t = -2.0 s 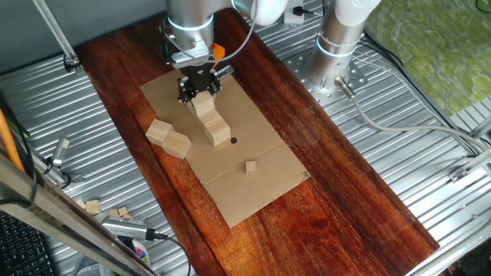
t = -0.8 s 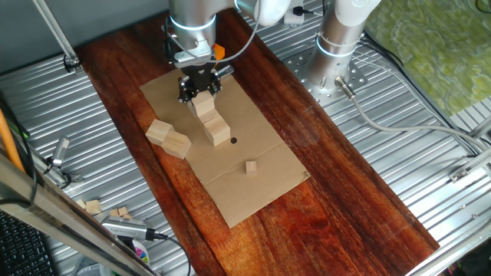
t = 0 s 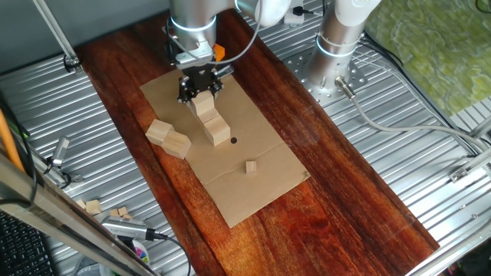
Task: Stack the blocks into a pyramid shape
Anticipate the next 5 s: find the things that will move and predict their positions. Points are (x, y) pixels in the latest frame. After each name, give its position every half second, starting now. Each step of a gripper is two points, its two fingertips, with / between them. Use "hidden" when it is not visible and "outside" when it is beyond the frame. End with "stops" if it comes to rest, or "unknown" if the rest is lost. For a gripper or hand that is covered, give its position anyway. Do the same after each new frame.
gripper: (212, 98)/(191, 106) (213, 98)/(189, 106) (217, 95)/(189, 105) (217, 95)/(189, 105) (217, 95)/(189, 104) (217, 95)/(189, 104) (217, 95)/(189, 104) (221, 83)/(196, 90) (213, 75)/(188, 81) (190, 80)/(176, 82) (181, 83)/(181, 83)

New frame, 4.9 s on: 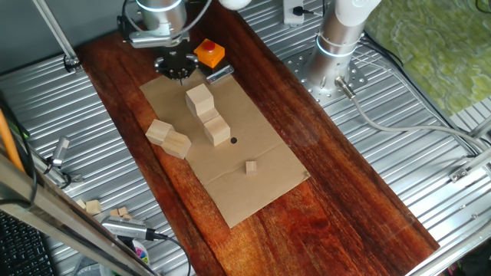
gripper: (183, 83)/(180, 83) (183, 83)/(183, 83) (182, 85)/(182, 85) (182, 85)/(182, 85) (183, 84)/(183, 84) (183, 84)/(183, 84) (166, 87)/(166, 87) (151, 93)/(145, 94) (156, 103)/(144, 106) (157, 108)/(147, 114) (160, 110)/(150, 117)

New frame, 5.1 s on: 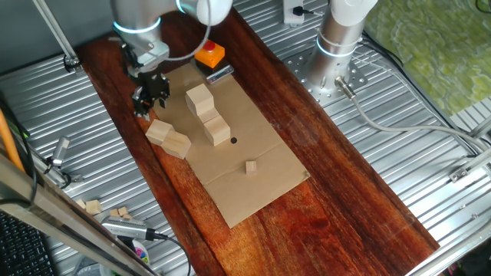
gripper: (163, 109)/(149, 120) (165, 114)/(153, 126) (167, 112)/(152, 129) (168, 117)/(153, 134) (168, 121)/(153, 137) (169, 121)/(156, 137) (169, 122)/(157, 138) (171, 119)/(155, 139) (169, 120)/(154, 141) (168, 123)/(156, 141) (167, 124)/(157, 142)

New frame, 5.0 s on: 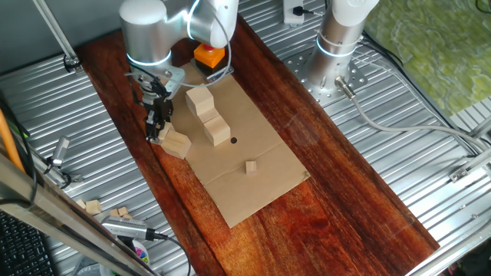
light wooden cube: (160, 133) (160, 131) (162, 130) (160, 128) (155, 117) (152, 105) (161, 94) (170, 86) (179, 89) (188, 92) (189, 93)
gripper: (168, 124)/(157, 142) (168, 124)/(156, 141) (168, 126)/(158, 139) (165, 122)/(154, 135) (159, 109)/(147, 122) (157, 96)/(143, 108) (163, 84)/(147, 95) (182, 79)/(163, 88) (199, 85)/(179, 91) stops

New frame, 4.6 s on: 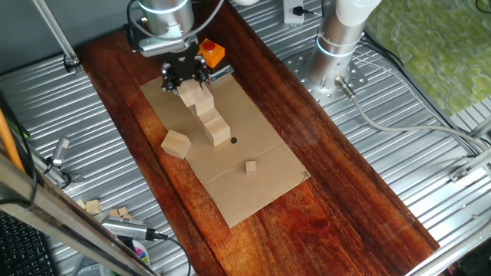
light wooden cube: (189, 93) (189, 93) (189, 93) (189, 92) (196, 94) (207, 98) (209, 103) (211, 110) (211, 113) stops
gripper: (200, 87)/(180, 93) (200, 87)/(180, 93) (200, 88)/(180, 93) (200, 88)/(180, 93) (201, 88)/(181, 94) (216, 93)/(196, 98) (219, 101)/(198, 106) (220, 107)/(201, 112) (216, 109)/(197, 115) stops

